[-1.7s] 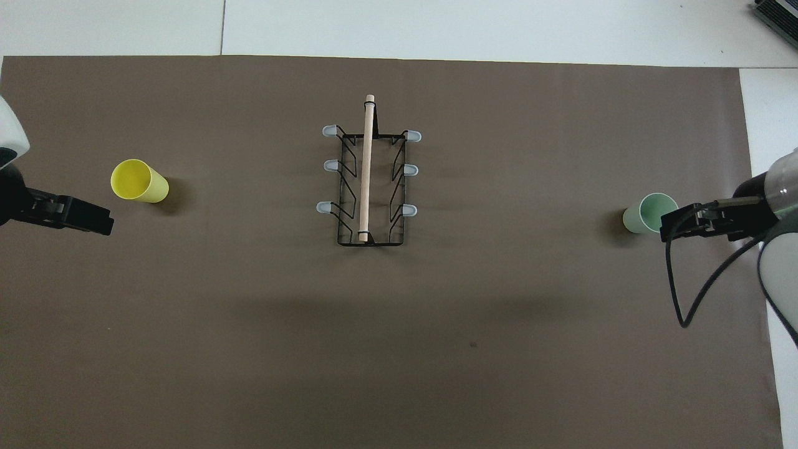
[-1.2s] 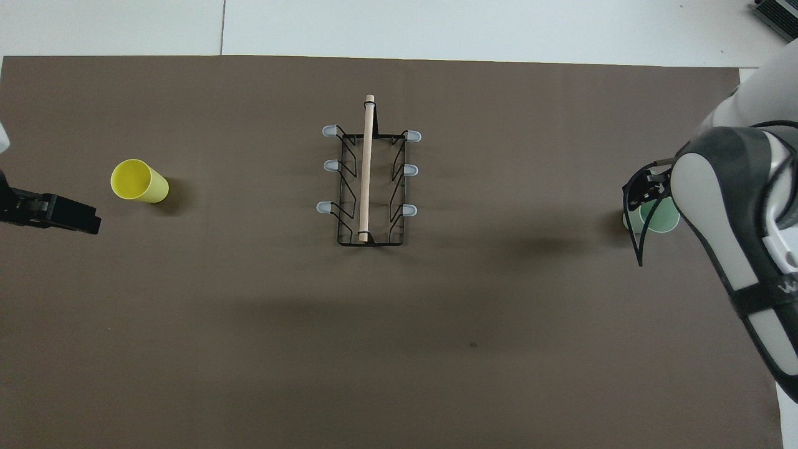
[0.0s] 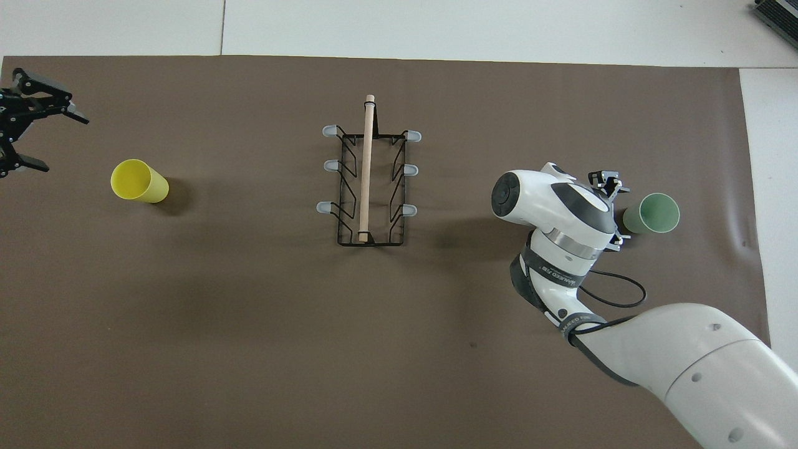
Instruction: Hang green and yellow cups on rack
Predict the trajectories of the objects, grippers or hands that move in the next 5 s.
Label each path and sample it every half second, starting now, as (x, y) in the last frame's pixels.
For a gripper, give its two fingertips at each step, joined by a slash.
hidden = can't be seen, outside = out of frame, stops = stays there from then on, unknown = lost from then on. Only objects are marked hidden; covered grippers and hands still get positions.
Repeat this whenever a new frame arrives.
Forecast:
yellow cup: (140, 181) (140, 181) (140, 181) (140, 181) (140, 181) (140, 181) (143, 179) (155, 174) (171, 165) (149, 150) (179, 151)
pale green cup: (651, 213) (651, 213) (651, 214) (654, 216) (657, 217) (654, 211) hidden hidden (556, 171) (533, 170) (530, 174)
robot's left gripper: (80, 120)/(43, 164) (73, 106)/(58, 153) (65, 106)/(69, 153) (93, 142)/(100, 185) (108, 166)/(118, 207) (126, 177)/(141, 217) (139, 169)/(154, 209) (160, 157)/(176, 195) (169, 150)/(180, 180) (146, 130)/(152, 164) (182, 128)/(171, 160)
robot's right gripper: (626, 191)/(626, 234) (636, 192)/(645, 234) (640, 194)/(653, 236) (646, 198)/(658, 239) (647, 201)/(657, 236) (651, 197)/(656, 228) (628, 178)/(618, 210) (600, 172)/(580, 200) (564, 162)/(543, 185) (532, 156)/(513, 177) (524, 158)/(510, 179)

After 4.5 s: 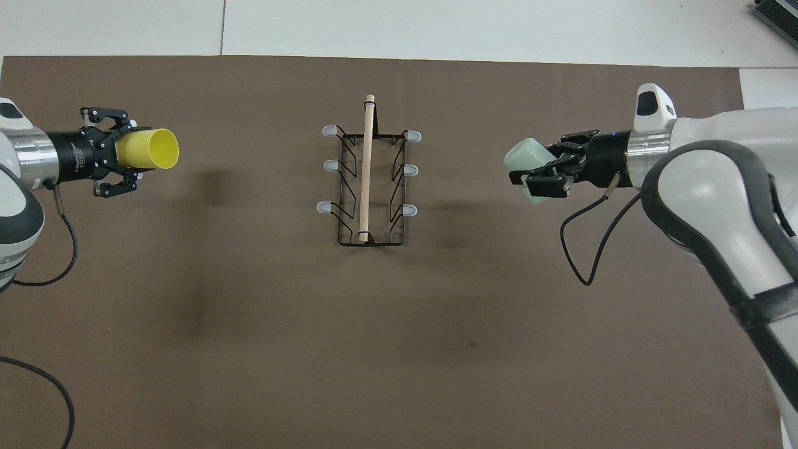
yellow cup: (147, 148) (183, 152) (250, 169) (296, 183) (301, 197) (311, 206) (320, 209) (329, 210) stops
pale green cup: (531, 170) (528, 175) (500, 173) (477, 179) (463, 191) (442, 199) (424, 207) (418, 210) (417, 207) (416, 201) (415, 200)
robot's left gripper: (146, 129)/(151, 163) (184, 127)/(171, 159) (248, 140)/(220, 164) (304, 150)/(275, 174) (317, 181)/(286, 203) (326, 189)/(297, 211) (334, 182)/(294, 214) (306, 158)/(260, 188) (258, 161)/(203, 174) (205, 167)/(145, 170) (129, 183)/(61, 177)
robot's right gripper: (531, 156)/(513, 177) (523, 157)/(509, 179) (503, 148)/(489, 172) (471, 158)/(456, 185) (465, 163)/(453, 193) (448, 169)/(436, 198) (430, 182)/(418, 210) (419, 186)/(406, 213) (419, 183)/(405, 210) (416, 179)/(401, 206) (415, 176)/(399, 203)

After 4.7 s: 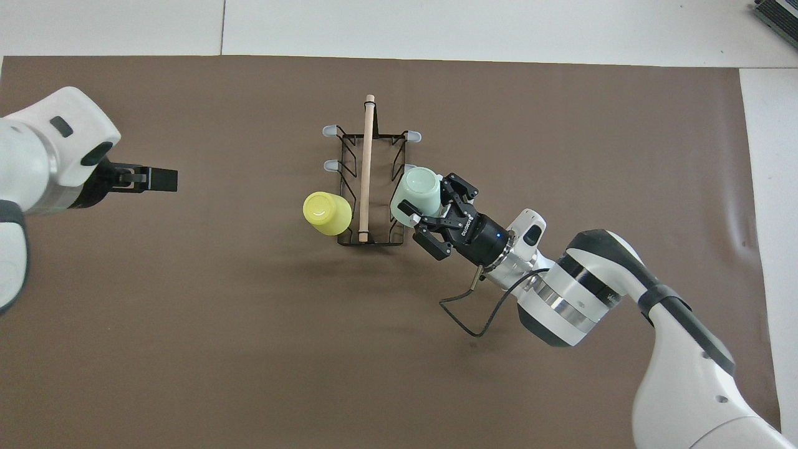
pale green cup: (416, 196) (413, 204) (408, 211) stops
robot's left gripper: (169, 180)/(106, 178) (109, 190)/(38, 183) (78, 225)/(10, 212) (91, 226)/(23, 213) (91, 220)/(21, 213) (94, 202)/(23, 197) (95, 206)/(24, 201) (95, 208)/(25, 203) (95, 209)/(24, 204) (96, 210)/(26, 206) (99, 215)/(28, 210)
robot's right gripper: (418, 173)/(401, 201) (414, 181)/(397, 207) (418, 183)/(395, 217) (446, 162)/(419, 200) (576, 159)/(556, 206) (672, 170)/(665, 218) (709, 143)/(695, 194) (646, 143)/(618, 190) (594, 175)/(548, 201) (661, 197)/(596, 198) (756, 214)/(687, 214)

